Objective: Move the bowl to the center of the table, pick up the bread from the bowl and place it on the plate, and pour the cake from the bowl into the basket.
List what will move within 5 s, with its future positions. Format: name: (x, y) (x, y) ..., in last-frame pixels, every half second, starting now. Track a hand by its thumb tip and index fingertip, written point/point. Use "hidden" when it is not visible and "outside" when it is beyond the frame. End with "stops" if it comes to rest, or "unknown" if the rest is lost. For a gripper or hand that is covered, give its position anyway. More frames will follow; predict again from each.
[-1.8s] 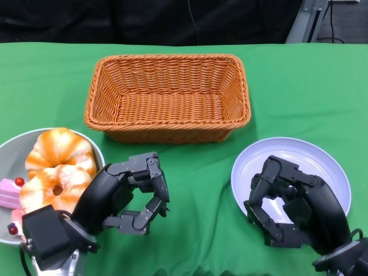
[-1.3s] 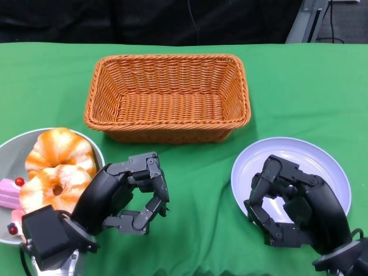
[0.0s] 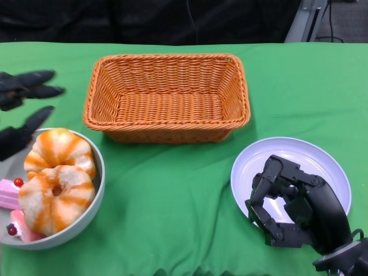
grey bowl: (36, 188) (36, 188) (36, 188) (39, 187) (51, 185) (63, 182) (81, 181) (105, 181) (124, 184) (141, 191) (149, 192)
ring-shaped bread with pale top: (57, 200) (57, 200) (57, 200) (59, 199) (71, 196) (83, 193) (100, 193) (123, 193) (143, 196) (159, 203) (168, 204)
ring-shaped bread with orange stripes: (60, 158) (60, 158) (60, 158) (63, 157) (75, 155) (86, 153) (103, 153) (125, 152) (142, 153) (157, 157) (164, 160)
purple cake slice: (10, 194) (10, 194) (10, 194) (13, 193) (26, 190) (39, 187) (56, 185) (78, 186) (96, 190) (112, 197) (120, 199)
pink cake slice: (28, 225) (28, 225) (28, 225) (31, 224) (43, 221) (55, 217) (71, 217) (95, 218) (116, 223) (133, 230) (139, 231)
left robot hand: (53, 108)/(55, 72) outside outside outside outside (26, 131)/(2, 105) (45, 132)/(22, 104) (68, 137)/(47, 106) (88, 146)/(69, 114) (105, 156)/(90, 123) (112, 154)/(98, 118)

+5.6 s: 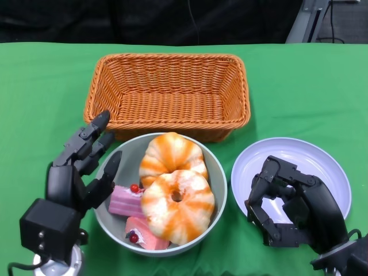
left robot hand: (120, 151)/(108, 111) (95, 136)/(77, 91) (85, 126)/(99, 117) (84, 126)/(96, 123) (85, 127)/(96, 126) (87, 127)/(97, 125) (87, 126)/(98, 125) (89, 126)/(100, 124) (92, 125)/(104, 123) (96, 124)/(108, 121) (99, 124)/(110, 122)
right robot hand: (251, 204)/(250, 219) (251, 204)/(250, 219) (255, 201)/(254, 218) (249, 183)/(239, 169) (236, 181)/(212, 141) (224, 192)/(191, 148) (218, 204)/(180, 170) (212, 213)/(172, 188) (211, 216)/(173, 195) (212, 217)/(175, 200) (211, 217)/(174, 200)

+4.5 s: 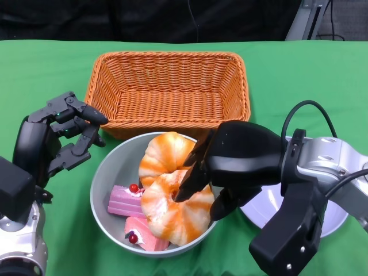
ring-shaped bread with orange stripes: (173, 163) (173, 163) (173, 163) (173, 163) (173, 162) (173, 161) (171, 162) (168, 163) (167, 164) (163, 166) (159, 168)
purple cake slice: (128, 201) (128, 201) (128, 201) (128, 201) (132, 202) (134, 203) (134, 205) (133, 206) (132, 206) (130, 209) (127, 214)
pink cake slice: (147, 233) (147, 233) (147, 233) (147, 233) (152, 232) (155, 231) (155, 233) (155, 235) (153, 235) (152, 236) (152, 240)
dark chocolate cake piece: hidden hidden hidden hidden hidden (143, 183) (142, 184) (141, 185) (139, 186) (135, 187) (130, 192)
left robot hand: (96, 124)/(108, 121) (99, 124)/(110, 122) (102, 124)/(113, 122) (105, 124)/(115, 122) (100, 122)/(111, 119) (96, 119)/(108, 116) (96, 119)/(108, 115) stops
right robot hand: (212, 217)/(175, 200) (211, 217)/(174, 200) (211, 218)/(173, 200) (210, 218)/(173, 201) (211, 215)/(175, 198) (211, 213)/(176, 197) (209, 216)/(174, 198) (207, 219)/(172, 200) (204, 219)/(169, 201) (201, 214)/(167, 202) (197, 214)/(165, 205)

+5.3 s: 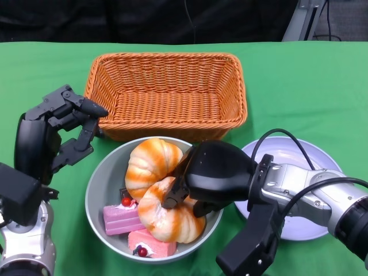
grey bowl: (154, 200) (148, 194) (142, 188) (139, 185) stops
ring-shaped bread with pale top: (173, 209) (169, 200) (165, 192) (162, 186) (162, 186) (162, 186) (162, 187) (163, 188) (160, 188) (160, 187) (161, 185)
ring-shaped bread with orange stripes: (156, 170) (149, 165) (141, 160) (137, 158) (137, 158) (137, 158) (137, 158) (137, 159) (133, 160) stops
purple cake slice: (125, 217) (120, 213) (116, 209) (113, 207) (113, 207) (113, 207) (114, 209) (116, 211) (114, 213) (116, 213) (117, 213)
pink cake slice: (151, 243) (147, 236) (144, 229) (141, 225) (141, 225) (141, 225) (143, 227) (144, 229) (143, 230) (145, 230) (148, 228)
dark chocolate cake piece: (127, 195) (121, 191) (115, 188) (112, 186) (112, 186) (112, 186) (111, 187) (110, 189) (108, 191) stops
left robot hand: (94, 118)/(108, 114) (92, 119)/(106, 115) (90, 120)/(104, 117) (88, 121)/(102, 117) (87, 120)/(99, 117) (81, 120)/(94, 116) (76, 117)/(89, 112) (71, 113)/(83, 109) (69, 111)/(82, 106) stops
right robot hand: (195, 213)/(163, 206) (190, 202)/(160, 196) (184, 190)/(157, 186) (180, 189)/(153, 182) (176, 201)/(148, 188) (174, 221)/(132, 186) (172, 224)/(131, 189) (171, 226)/(131, 191) (167, 226)/(126, 190) (164, 223)/(125, 190) (163, 219)/(126, 189)

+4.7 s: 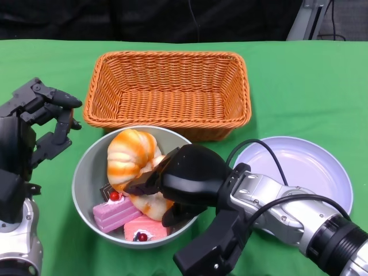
ring-shaped bread with pale top: (160, 186) (163, 184) (165, 182) (167, 178) (167, 166) (169, 162) (168, 172) (167, 179) stops
pink cake slice: (146, 229) (149, 228) (151, 226) (154, 224) (155, 221) stops
left robot hand: (68, 109)/(82, 103) (68, 109)/(82, 104) (68, 109)/(82, 104) (69, 110)/(82, 105) (69, 114)/(82, 109) (69, 116)/(81, 112) (68, 116)/(80, 112) (68, 118)/(80, 114) (68, 118)/(80, 114) (69, 117)/(81, 113) (70, 115)/(80, 111)
right robot hand: (163, 222)/(124, 190) (164, 217)/(127, 189) (165, 212)/(130, 188) (165, 206)/(133, 187) (162, 198)/(138, 187) (161, 190)/(145, 184) (163, 185)/(148, 180) (167, 178)/(153, 173) (176, 193)/(145, 164) (181, 207)/(140, 159) (178, 212)/(139, 160)

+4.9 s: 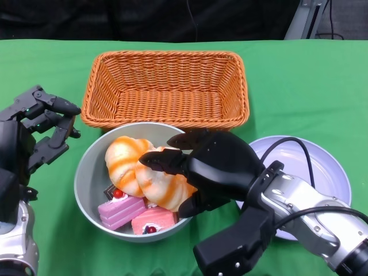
ring-shaped bread with pale top: (167, 179) (166, 179) (165, 178) (164, 179) (163, 180) (160, 181) (156, 181) (155, 182) (158, 182) stops
ring-shaped bread with orange stripes: (135, 166) (135, 166) (135, 166) (135, 167) (135, 169) (133, 171) (129, 175) (126, 177) stops
purple cake slice: (122, 210) (122, 210) (122, 210) (122, 210) (123, 211) (123, 213) (124, 217) (125, 220) stops
pink cake slice: (155, 220) (155, 220) (155, 220) (155, 220) (155, 221) (155, 222) (158, 224) (161, 225) (163, 226) (162, 227) (159, 227)
dark chocolate cake piece: (113, 193) (113, 193) (113, 193) (113, 193) (113, 194) (113, 196) (112, 201) (110, 205) stops
left robot hand: (70, 116)/(81, 111) (67, 114)/(78, 109) (64, 112)/(76, 108) (63, 110)/(76, 106) (65, 109)/(79, 105) (68, 108)/(81, 103) (68, 108)/(81, 103) (68, 108)/(81, 103) (68, 108)/(81, 103) (68, 110)/(82, 105) (68, 112)/(82, 107)
right robot hand: (179, 213)/(139, 160) (175, 211)/(137, 160) (172, 209)/(134, 160) (174, 213)/(133, 164) (170, 215)/(131, 167) (166, 212)/(129, 170) (165, 210)/(127, 174) (164, 209)/(125, 177) (165, 209)/(128, 177) (165, 208)/(129, 178) (163, 208)/(131, 180)

